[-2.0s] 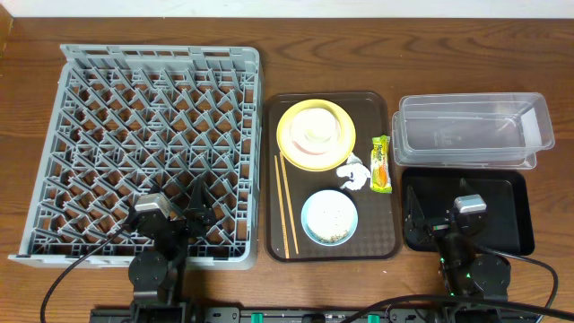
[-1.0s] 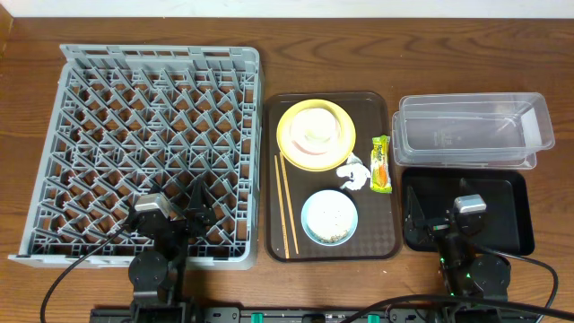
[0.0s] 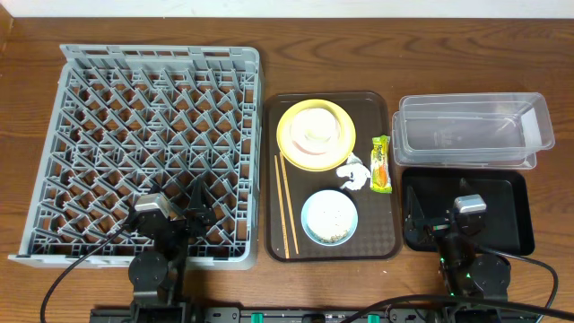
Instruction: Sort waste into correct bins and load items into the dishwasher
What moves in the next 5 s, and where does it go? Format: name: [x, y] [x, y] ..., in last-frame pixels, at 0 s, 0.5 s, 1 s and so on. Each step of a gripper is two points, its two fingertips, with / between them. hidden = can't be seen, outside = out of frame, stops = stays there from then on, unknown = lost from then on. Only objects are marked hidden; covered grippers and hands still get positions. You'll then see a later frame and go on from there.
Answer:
left gripper: [151, 180]/[199, 179] [151, 180]/[199, 179] [151, 180]/[199, 178] [163, 177]/[205, 181] [195, 166]/[214, 183] [204, 168]/[224, 189] [256, 178]/[276, 197] [275, 181]/[295, 196] [276, 180]/[296, 194] [280, 181]/[300, 196] [284, 183]/[309, 199]

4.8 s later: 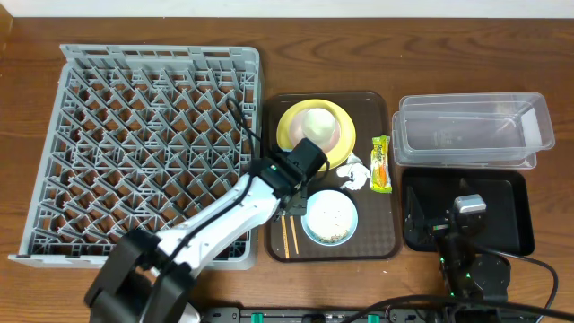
wooden chopstick: [289, 203] [289, 203] [289, 203] [289, 200] [289, 195] [284, 191] [260, 190] [237, 189] stops
wooden chopstick: [282, 206] [282, 206] [282, 206] [279, 203] [276, 198] [273, 194] stops
light blue bowl with rice: [329, 217] [345, 221] [349, 222] stops
yellow plate: [316, 135] [316, 135] [316, 135] [319, 134] [323, 132] stops
left gripper: [282, 181]/[302, 196] [289, 187]/[318, 203] [286, 186]/[311, 200] [286, 185]/[304, 195] [286, 183]/[298, 188] [282, 179]/[287, 181] [257, 167]/[263, 169] [232, 155]/[239, 157] [246, 162]/[257, 169] [260, 168]/[276, 180] [274, 175]/[295, 192]

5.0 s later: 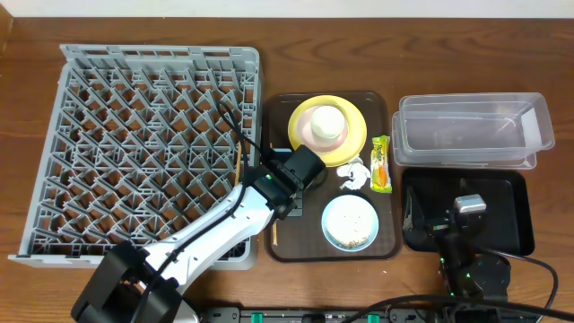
wooden chopstick: [273, 194] [273, 194] [273, 194] [273, 194] [274, 193] [278, 189] [271, 174] [264, 159] [253, 166] [247, 172] [247, 177]
left gripper: [274, 175]/[295, 192] [273, 177]/[295, 194] [273, 179]/[295, 196] [273, 182]/[296, 198] [273, 187]/[293, 198] [276, 189]/[283, 192] [268, 185]/[275, 188] [260, 181]/[266, 183] [249, 179]/[256, 181] [234, 173]/[246, 176] [220, 165]/[239, 170]

